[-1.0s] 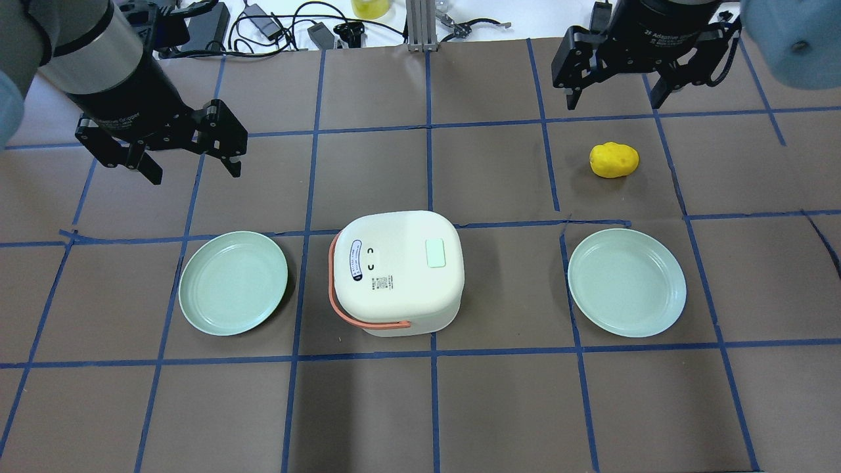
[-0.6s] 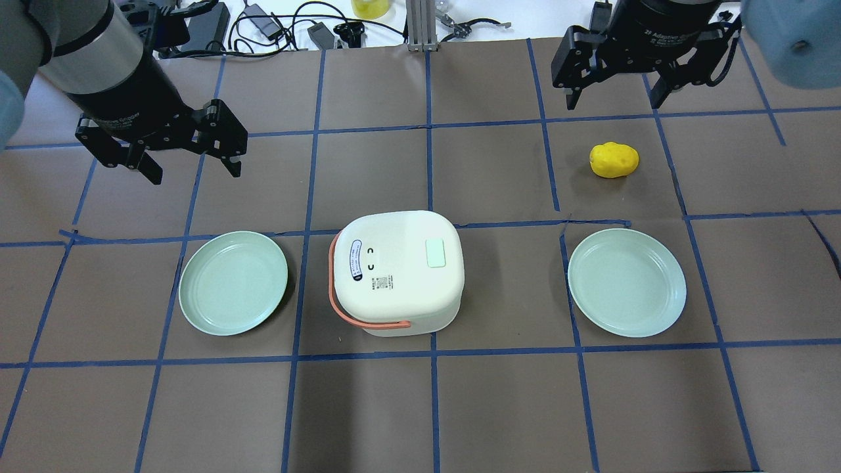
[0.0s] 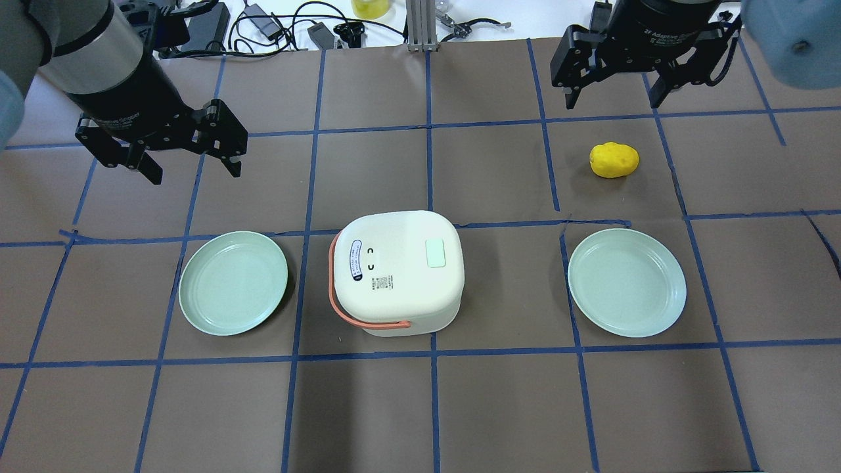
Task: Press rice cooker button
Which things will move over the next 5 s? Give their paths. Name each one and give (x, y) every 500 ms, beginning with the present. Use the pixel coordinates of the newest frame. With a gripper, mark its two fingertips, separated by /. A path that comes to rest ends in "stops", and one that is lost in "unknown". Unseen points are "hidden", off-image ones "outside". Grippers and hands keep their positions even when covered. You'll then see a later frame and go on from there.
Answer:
white rice cooker lid: (398, 267) (398, 267) (398, 267) (398, 267) (398, 267) (398, 267) (398, 267) (398, 267) (398, 267) (397, 266) (365, 254)
robot's right gripper: (573, 101)/(651, 101) (571, 103)/(649, 103) (560, 108)/(630, 109) (518, 153)/(548, 155) (478, 217)/(483, 217) (455, 239)/(455, 239) (446, 246)/(447, 246) (441, 245)/(441, 245) (438, 247)/(438, 247) (437, 249)/(438, 249) (446, 206)/(457, 206)

